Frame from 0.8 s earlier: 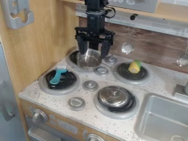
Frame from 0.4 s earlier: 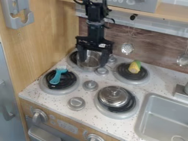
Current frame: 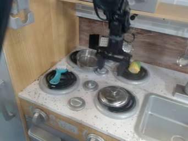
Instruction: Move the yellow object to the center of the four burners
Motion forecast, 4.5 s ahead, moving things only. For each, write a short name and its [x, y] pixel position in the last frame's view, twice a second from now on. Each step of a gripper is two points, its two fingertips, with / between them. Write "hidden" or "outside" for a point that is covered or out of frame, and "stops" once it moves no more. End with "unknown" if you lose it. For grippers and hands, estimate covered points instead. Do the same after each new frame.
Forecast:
yellow and green toy corn: [135, 67] [135, 67] [135, 67] [135, 67] [134, 67] [134, 62] [121, 64] [110, 71] [108, 78] [104, 78]
black robot gripper: [100, 69]/[119, 76] [119, 72]/[137, 76] [126, 72]/[143, 75] [125, 73]/[142, 76] [125, 73]/[141, 76] [126, 67]/[140, 70] [113, 69]/[127, 72] [103, 73]/[116, 78] [101, 79]/[113, 84] [92, 81]/[108, 87]

